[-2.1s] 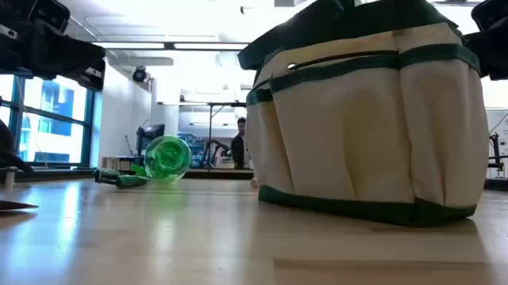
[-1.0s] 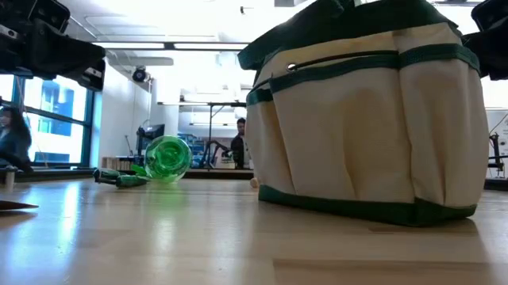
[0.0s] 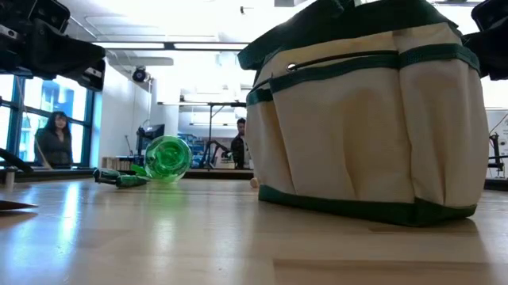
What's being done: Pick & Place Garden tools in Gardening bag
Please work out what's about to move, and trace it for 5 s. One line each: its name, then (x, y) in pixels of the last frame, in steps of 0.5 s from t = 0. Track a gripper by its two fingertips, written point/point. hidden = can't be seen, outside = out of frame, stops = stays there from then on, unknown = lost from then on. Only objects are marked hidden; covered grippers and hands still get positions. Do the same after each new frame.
robot's left gripper: (100, 58)/(100, 58) (100, 58)/(100, 58) (108, 61)/(108, 61) (119, 63)/(119, 63) (129, 72)/(123, 60) (129, 73)/(122, 58) (127, 71)/(117, 56) (124, 71)/(111, 57) (125, 68)/(112, 56) (122, 65)/(107, 52) (117, 65)/(100, 50)
robot's right gripper: (447, 62)/(446, 63) (445, 61)/(445, 61) (446, 35)/(446, 35) outside (436, 10)/(419, 29) outside/(399, 15) (399, 43)/(403, 63) (432, 108)/(446, 116) (443, 147)/(464, 148) (436, 166)/(458, 167) (443, 180)/(467, 180)

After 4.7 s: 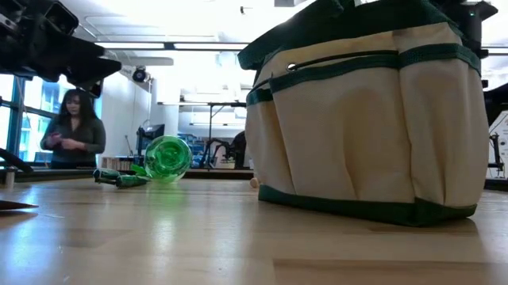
robot's left gripper: (118, 64)/(101, 50) (118, 64)/(101, 48) (116, 62)/(99, 44) (113, 66)/(94, 47) (114, 69)/(96, 51) (113, 69)/(94, 51) (111, 69)/(92, 51) (110, 70)/(92, 50) (109, 70)/(91, 49) (109, 70)/(91, 49) (114, 72)/(97, 52)
robot's right gripper: (441, 170)/(464, 171) (434, 180)/(457, 181) (441, 190)/(464, 189) (443, 198)/(466, 196) (445, 206)/(469, 205) (450, 213)/(464, 212) (456, 211)/(460, 210) (472, 163)/(475, 162) (437, 56)/(438, 59) outside outside

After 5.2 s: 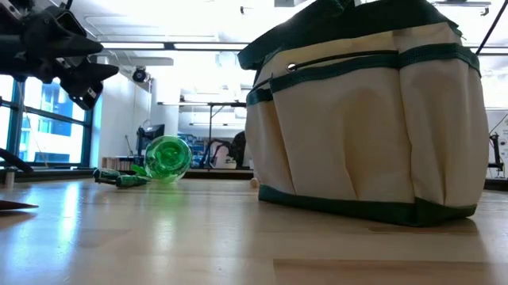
beige and green gardening bag: (366, 116) (366, 116) (366, 116) (364, 116) (348, 118) (348, 118) (339, 120) (333, 121) (328, 122) (314, 126) (312, 127)
green-handled pruning shears: hidden hidden (498, 13) (495, 17) (484, 8) (484, 16) (461, 16) (455, 20) (453, 28) (427, 37) (420, 34)
robot's left gripper: (114, 72)/(99, 52) (114, 72)/(98, 53) (113, 71)/(95, 52) (112, 70)/(94, 52) (111, 71)/(93, 53) (109, 71)/(89, 52) (109, 71)/(89, 52) (109, 71)/(88, 53) (108, 71)/(88, 53) (108, 70)/(87, 52) (120, 60)/(103, 46)

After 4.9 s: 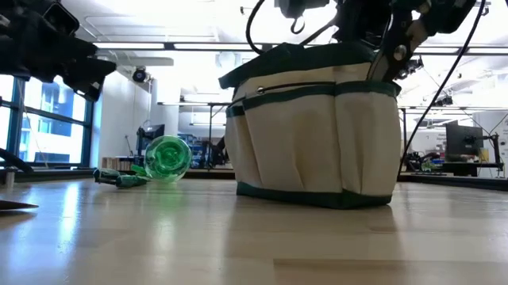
green-handled pruning shears: (421, 33) (419, 35) (416, 39) (413, 44) (405, 47) (401, 52) (399, 57) (396, 62) (397, 60) (392, 67) (387, 74)
robot's left gripper: (114, 68)/(95, 53) (134, 59)/(123, 44) (194, 96)/(193, 92) (239, 115)/(236, 109) (264, 125)/(257, 117) (264, 123)/(258, 114) (262, 123)/(254, 113) (259, 126)/(251, 116) stops
robot's right gripper: outside outside outside (475, 4)/(481, 8) (473, 6)/(479, 9) (444, 4)/(450, 7) (450, 29)/(457, 32) (432, 66)/(446, 70) (433, 51)/(446, 55) (410, 58)/(423, 64) (387, 66)/(400, 72)

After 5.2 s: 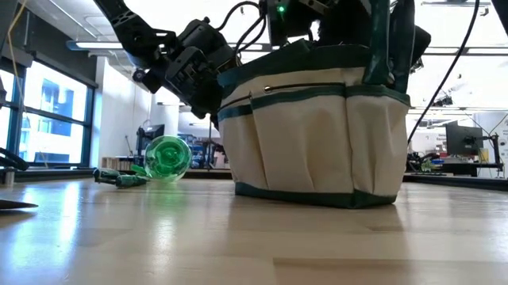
beige and green gardening bag: (314, 126) (313, 126) (313, 127) (313, 126) (314, 126) (311, 125) (296, 128) stops
green-handled pruning shears: (387, 74) (387, 76) (386, 76) (386, 75) (386, 74) (380, 74) (362, 81) (364, 84) stops
robot's left gripper: (255, 130)/(247, 119) (251, 135)/(242, 124) (253, 132)/(245, 122) (254, 132)/(247, 122) (256, 131)/(249, 120) (247, 138)/(244, 130) (244, 128)/(242, 121) (244, 129)/(241, 123) (240, 132)/(235, 126) (243, 128)/(238, 122) (245, 123)/(239, 116)
robot's right gripper: (379, 70)/(393, 76) (366, 77)/(391, 86) (361, 75)/(386, 82) (321, 59)/(341, 67) (333, 52)/(342, 57) outside (353, 6)/(359, 10) (364, 9)/(372, 14) (365, 5)/(373, 11) stops

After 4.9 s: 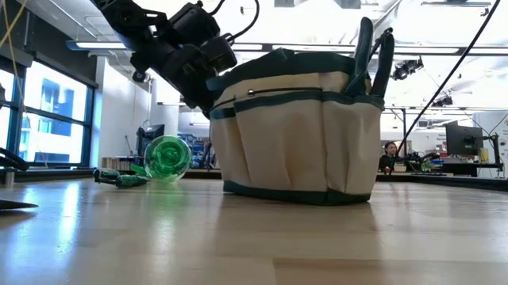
robot's left gripper: (245, 124)/(240, 116) (245, 119)/(238, 110) (246, 127)/(241, 112) (231, 117)/(230, 106) (201, 135)/(197, 123) (177, 132)/(171, 131) (158, 116)/(145, 124) (140, 129)/(130, 128) (144, 128)/(123, 131) (149, 147)/(130, 151) (165, 143)/(154, 144)
robot's right gripper: (365, 5)/(374, 11) (364, 8)/(373, 14) (365, 12)/(374, 18) (368, 12)/(376, 18) (369, 11)/(378, 18) (375, 12)/(383, 19) (373, 10)/(381, 18) (373, 9)/(381, 17) (370, 7)/(379, 16) outside/(379, 8) outside/(375, 6)

